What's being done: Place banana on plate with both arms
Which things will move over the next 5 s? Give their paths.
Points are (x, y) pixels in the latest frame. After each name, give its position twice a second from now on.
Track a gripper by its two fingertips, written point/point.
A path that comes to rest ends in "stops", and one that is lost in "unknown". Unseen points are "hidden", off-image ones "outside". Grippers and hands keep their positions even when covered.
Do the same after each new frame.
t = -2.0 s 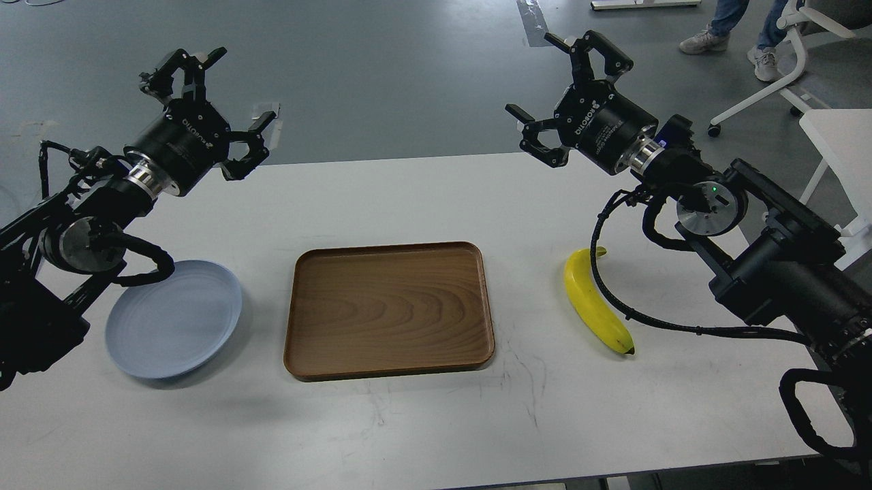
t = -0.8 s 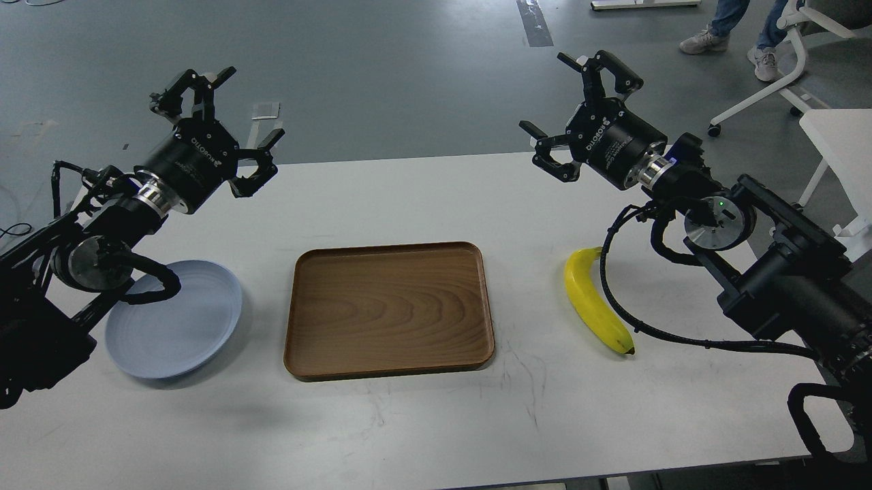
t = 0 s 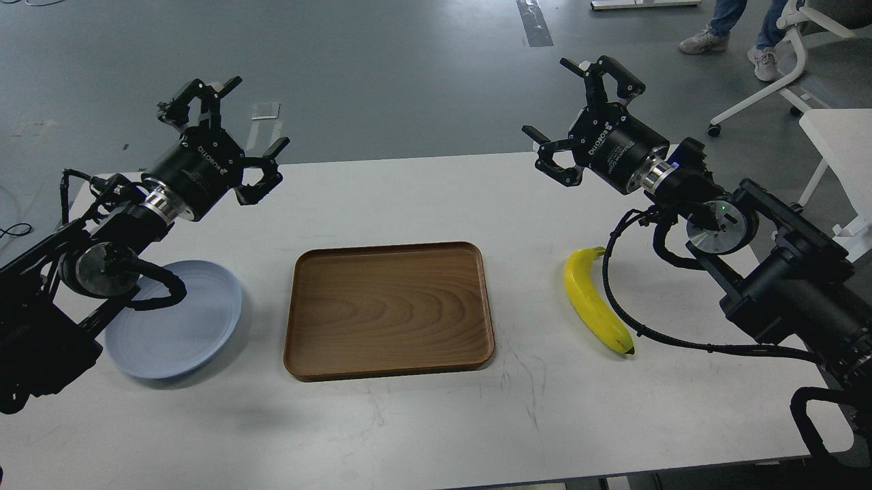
light blue plate: (174, 318) (174, 318) (174, 318) (174, 318) (174, 318) (169, 322) (175, 324) (267, 240) (383, 286) (389, 300) (387, 309)
robot's left gripper: (232, 75)/(279, 129) (227, 86)/(264, 140) (190, 157)/(147, 164) (155, 272)/(106, 273) (139, 305)/(92, 311) (116, 323)/(116, 323) (120, 311)/(120, 311) (212, 216)/(212, 216) (345, 249)/(345, 249) (348, 261)/(348, 261) (360, 270)/(330, 262)
robot's right gripper: (564, 56)/(527, 118) (561, 60)/(525, 122) (573, 56)/(536, 117) (579, 49)/(540, 111) (583, 44)/(543, 107) (586, 41)/(545, 104) (592, 39)/(551, 101) (601, 13)/(556, 77) outside/(571, 48) outside/(580, 44) outside/(584, 42)

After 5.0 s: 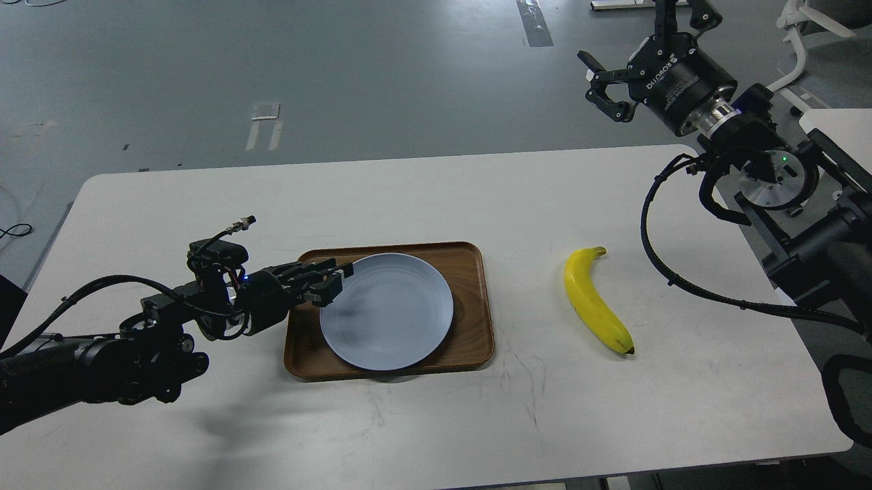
yellow banana: (594, 302) (594, 302) (594, 302) (594, 302) (592, 299) (588, 292) (577, 285) (431, 261) (417, 290) (394, 299) (387, 309)
robot's left gripper: (361, 268)/(328, 260) (303, 26)/(296, 71) (279, 30)/(296, 90) (275, 35)/(293, 94) (269, 41)/(289, 99) (261, 50)/(281, 107) (259, 55)/(279, 111) (255, 53)/(275, 109) (256, 52)/(276, 108) (245, 47)/(266, 104) (240, 40)/(264, 97)
robot's right gripper: outside/(584, 42) outside/(617, 65) (588, 131)/(626, 139) (562, 225)/(603, 219) (565, 268)/(611, 257) (571, 281)/(573, 281) (564, 270)/(564, 270) (417, 252)/(417, 252) (402, 292)/(402, 292) (364, 310)/(405, 284) (369, 155)/(410, 176)

